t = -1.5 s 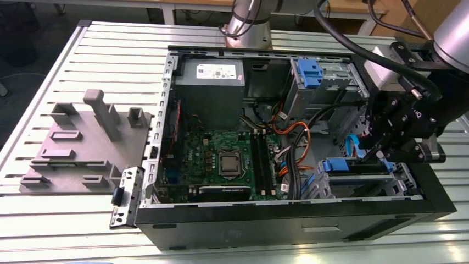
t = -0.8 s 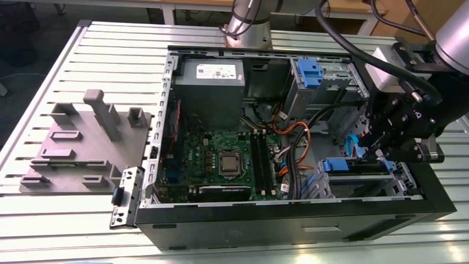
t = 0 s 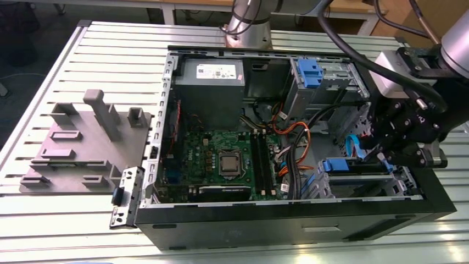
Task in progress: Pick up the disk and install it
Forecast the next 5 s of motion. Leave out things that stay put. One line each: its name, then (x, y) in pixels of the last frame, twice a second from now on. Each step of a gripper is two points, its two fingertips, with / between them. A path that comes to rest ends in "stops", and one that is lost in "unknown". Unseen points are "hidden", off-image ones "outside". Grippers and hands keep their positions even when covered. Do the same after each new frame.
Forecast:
black SATA power connector: (366, 156) (367, 156) (369, 155) (370, 154) (370, 154) (371, 153) (373, 150) (374, 148) (373, 147) (372, 144) (372, 143)
black robot gripper: (363, 162)/(361, 149) (365, 162)/(363, 149) (367, 163)/(365, 149) (369, 163)/(366, 149) (369, 162)/(366, 148) (370, 162)/(367, 148) (372, 160)/(369, 146) (373, 159)/(369, 145) (372, 157)/(368, 143) (370, 153)/(367, 139) (371, 151)/(367, 138)

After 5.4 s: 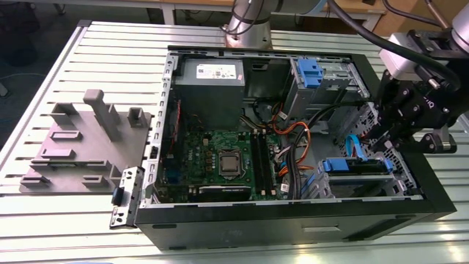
black SATA power connector: (373, 142) (377, 142) (381, 142) (382, 142) (382, 142) (382, 142) (382, 141) (382, 140) stops
black robot gripper: (372, 150)/(368, 136) (375, 150)/(371, 136) (379, 150)/(374, 136) (379, 150)/(375, 136) (380, 150)/(375, 136) (380, 149)/(376, 136) (380, 148)/(376, 135) (380, 147)/(375, 134) (379, 145)/(374, 132) (379, 144)/(375, 130) (381, 142)/(377, 129)

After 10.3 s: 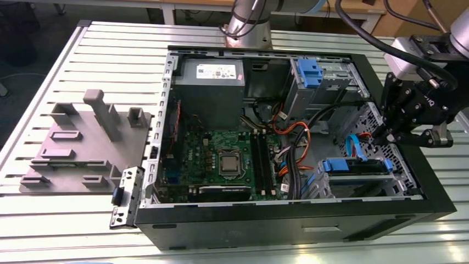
black SATA power connector: (376, 139) (374, 141) (373, 144) (374, 148) (376, 153) (377, 153) stops
black robot gripper: (374, 144)/(372, 134) (372, 147)/(371, 137) (371, 150)/(370, 141) (372, 154)/(370, 145) (374, 158)/(372, 150) (375, 159)/(373, 150) stops

